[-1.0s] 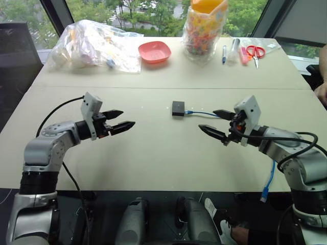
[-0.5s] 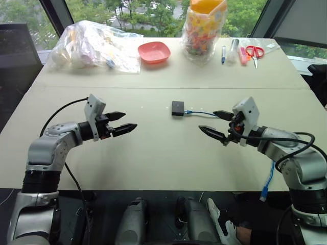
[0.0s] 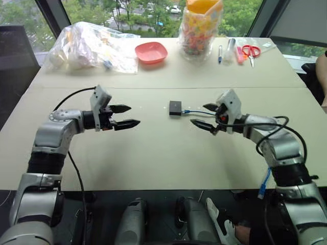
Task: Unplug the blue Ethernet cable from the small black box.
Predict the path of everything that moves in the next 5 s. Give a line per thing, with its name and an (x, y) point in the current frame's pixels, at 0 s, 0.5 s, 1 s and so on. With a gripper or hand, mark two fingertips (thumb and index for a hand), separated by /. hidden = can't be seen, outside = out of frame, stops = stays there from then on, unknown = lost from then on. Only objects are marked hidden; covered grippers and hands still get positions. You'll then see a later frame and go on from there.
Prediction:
small black box: (175, 108) (171, 109) (173, 95) (166, 80) (162, 81) (157, 78) (156, 73) (157, 73) (157, 74) (148, 74) (158, 81)
blue Ethernet cable: (247, 136) (243, 135) (241, 128) (237, 119) (236, 121) (232, 118) (228, 108) (229, 107) (231, 106) (259, 101) (267, 103)
left gripper: (131, 108)/(141, 121) (126, 114)/(135, 129) (128, 90)/(139, 99) (163, 78)/(167, 83) (160, 78)/(162, 80) (156, 75)/(157, 77) (155, 69)/(156, 72) (156, 69)/(157, 72) (157, 70)/(158, 72) (148, 71)/(149, 73) (157, 79)/(159, 82)
right gripper: (203, 106)/(190, 120) (181, 110)/(178, 115) (181, 99)/(181, 101) (177, 84)/(176, 86) (182, 86)/(176, 93) (186, 85)/(176, 93) (176, 79)/(174, 78) (174, 77)/(172, 77) (172, 75)/(170, 76) (209, 65)/(207, 66) (217, 69)/(216, 71)
human hand: (322, 106)/(326, 110) (314, 102)/(325, 105) (317, 104)/(326, 106) (314, 101)/(325, 104) (314, 101)/(325, 104) (315, 102)/(326, 105) (316, 103)/(326, 106) (315, 102)/(326, 105) (314, 102)/(326, 104) (317, 104)/(326, 107) (318, 105)/(326, 108)

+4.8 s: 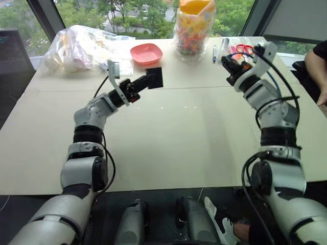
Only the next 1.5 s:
small black box: (154, 78) (164, 86) (171, 99) (172, 104)
blue Ethernet cable: (272, 94) (260, 115) (256, 118) (254, 118)
left gripper: (154, 76)/(155, 78) (162, 83)/(165, 88) (170, 94)/(175, 99) (171, 97)/(182, 106)
right gripper: (224, 57)/(222, 59) (208, 87)/(207, 89) (205, 105)/(194, 108) (205, 112)/(190, 115)

